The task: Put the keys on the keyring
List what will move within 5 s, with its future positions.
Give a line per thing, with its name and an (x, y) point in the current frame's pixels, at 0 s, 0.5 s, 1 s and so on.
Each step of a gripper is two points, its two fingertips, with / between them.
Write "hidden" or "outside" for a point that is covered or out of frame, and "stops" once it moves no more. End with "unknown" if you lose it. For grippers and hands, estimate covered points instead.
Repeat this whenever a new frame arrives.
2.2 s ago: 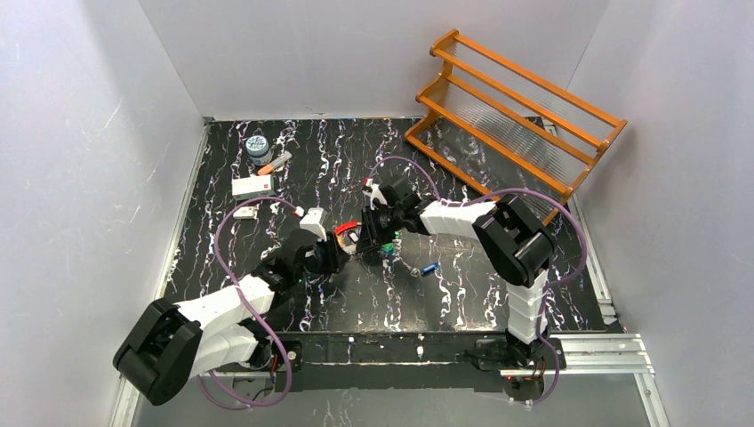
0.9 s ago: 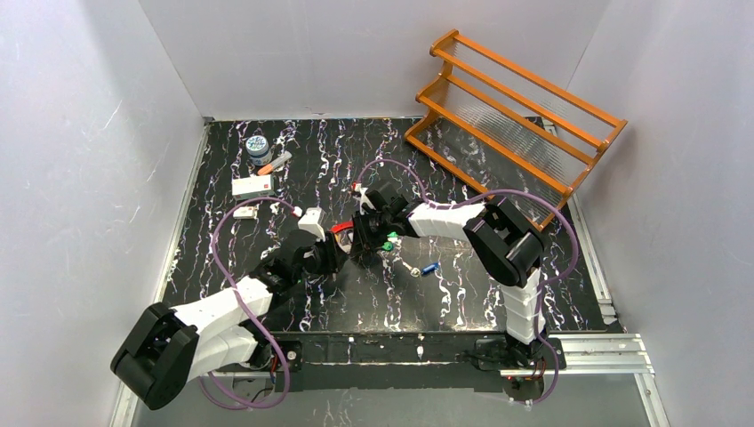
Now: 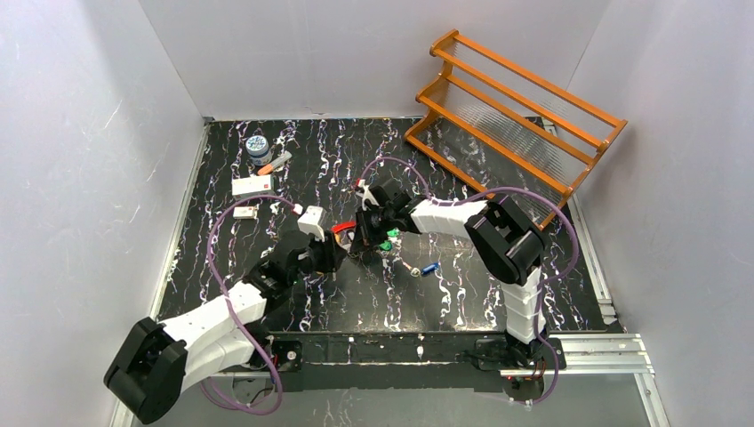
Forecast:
large keyring with red handle and coloured key tags: (353, 239) (353, 238) (352, 249) (353, 247) (355, 247) (355, 246) (356, 241) (360, 247) (365, 264) (370, 280) (371, 283)
robot's left gripper: (335, 248)/(345, 250) (339, 239)/(348, 248) (356, 249)/(360, 259) (351, 238)/(358, 250) (353, 234)/(358, 244) (357, 235)/(360, 243) (354, 232)/(356, 234) (350, 237)/(351, 239) (363, 263)/(364, 265) (368, 270)/(368, 272) (368, 270)/(369, 272)
robot's right gripper: (352, 249)/(352, 249) (357, 232)/(357, 232) (359, 235)/(359, 235) (359, 236)/(359, 236) (358, 237)/(358, 237) (358, 237)/(358, 237) (356, 232)/(361, 238) (364, 213)/(376, 211) (385, 260)/(383, 233) (368, 273)/(364, 260) (367, 269)/(365, 259)

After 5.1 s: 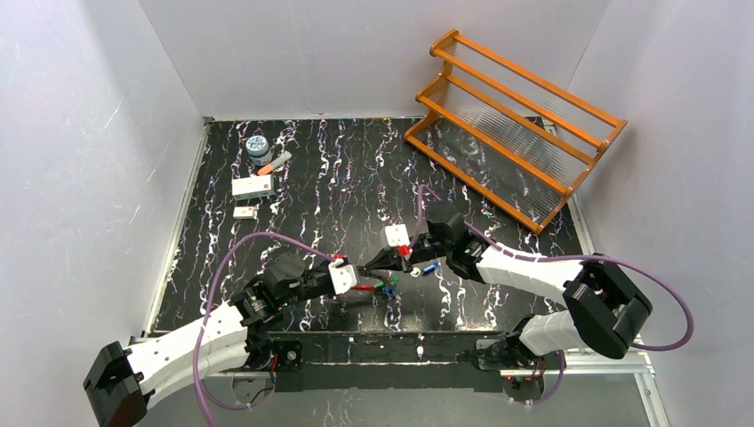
robot's left gripper: (367, 268)/(367, 270) (358, 252)/(364, 266) (358, 250)/(365, 265) (365, 260)/(368, 268) (370, 264)/(370, 265) (366, 262)/(366, 264) (359, 264)/(359, 266) (359, 266)/(359, 268) (361, 263)/(362, 266) (352, 256)/(359, 269) (365, 273)/(368, 282)
robot's right gripper: (365, 266)/(365, 266) (368, 260)/(368, 260) (369, 260)/(369, 260) (370, 261)/(370, 261) (370, 263)/(370, 263) (375, 266)/(375, 251) (368, 270)/(367, 259) (360, 271)/(359, 265) (359, 267)/(359, 267) (370, 271)/(370, 271) (371, 268)/(371, 268)

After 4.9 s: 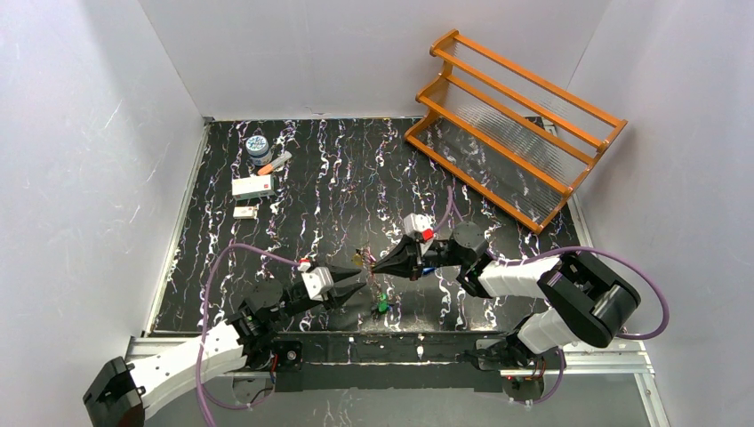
robot's left gripper: (362, 271)/(367, 281) (366, 271)/(369, 279) (368, 269)/(370, 274) (371, 269)/(372, 273) (371, 269)/(371, 270) (368, 268)/(369, 269) (369, 258)/(370, 259) (373, 267)/(373, 268) (373, 262)/(374, 263) stops
robot's right gripper: (371, 267)/(371, 267) (371, 269)/(371, 269) (371, 272)/(371, 272) (371, 272)/(371, 272) (372, 277)/(370, 263) (380, 271)/(382, 236) (380, 209)/(404, 193) (403, 253)/(427, 253) (415, 280)/(437, 283) (397, 221)/(417, 224) (422, 260)/(432, 263)

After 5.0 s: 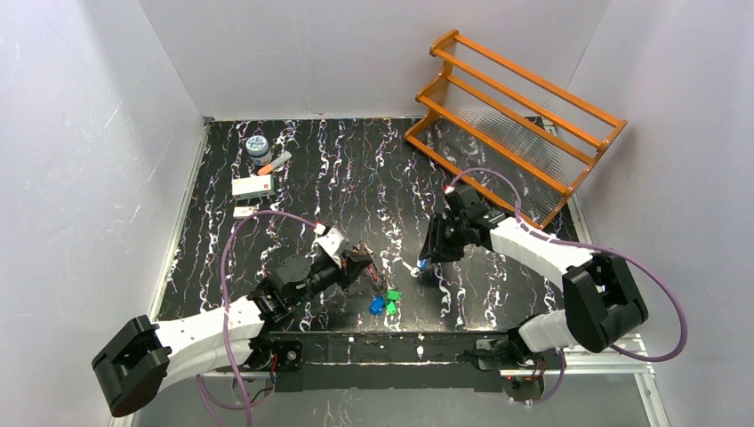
silver key with blue tag: (419, 267) (417, 263) (416, 263) (416, 263) (416, 262) (417, 260) (430, 230) (423, 228) (410, 252) (397, 268) (389, 273)
robot's right gripper: (420, 257)/(431, 260) (420, 265)/(425, 267) (419, 266)/(424, 269) (420, 267)/(420, 267) (418, 266)/(421, 267) (420, 268)/(420, 268) (431, 218)/(431, 218) (429, 218)/(429, 218) (409, 250)/(409, 250) (397, 270)/(397, 270) (388, 269)/(388, 269)

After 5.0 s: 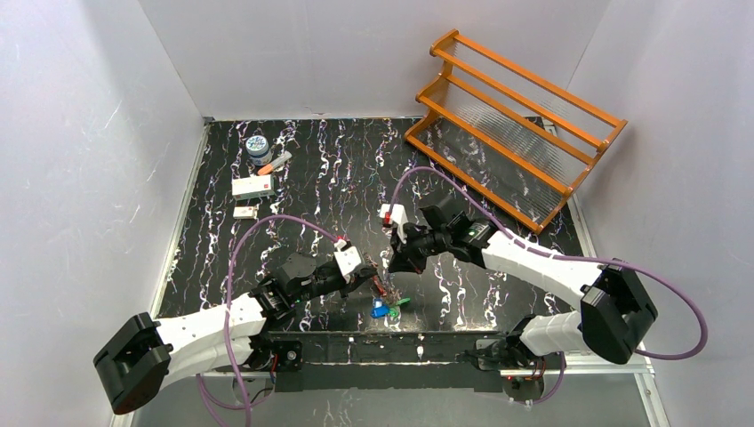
robot's left gripper: (378, 270)/(378, 272) (378, 271)/(378, 272) (377, 271)/(378, 272) (378, 270)/(379, 271) (378, 268)/(379, 269) (378, 268)/(379, 269) (378, 268)/(378, 270) (379, 271)/(380, 272) (379, 274)/(380, 275) (379, 273)/(380, 275) (371, 256)/(378, 272)
robot's right gripper: (388, 269)/(388, 269) (380, 268)/(380, 268) (380, 267)/(380, 267) (383, 267)/(383, 267) (386, 262)/(386, 262) (387, 265)/(389, 260) (387, 259)/(394, 244) (391, 285)/(391, 264) (383, 276)/(383, 265) (380, 271)/(380, 271) (384, 272)/(384, 272)

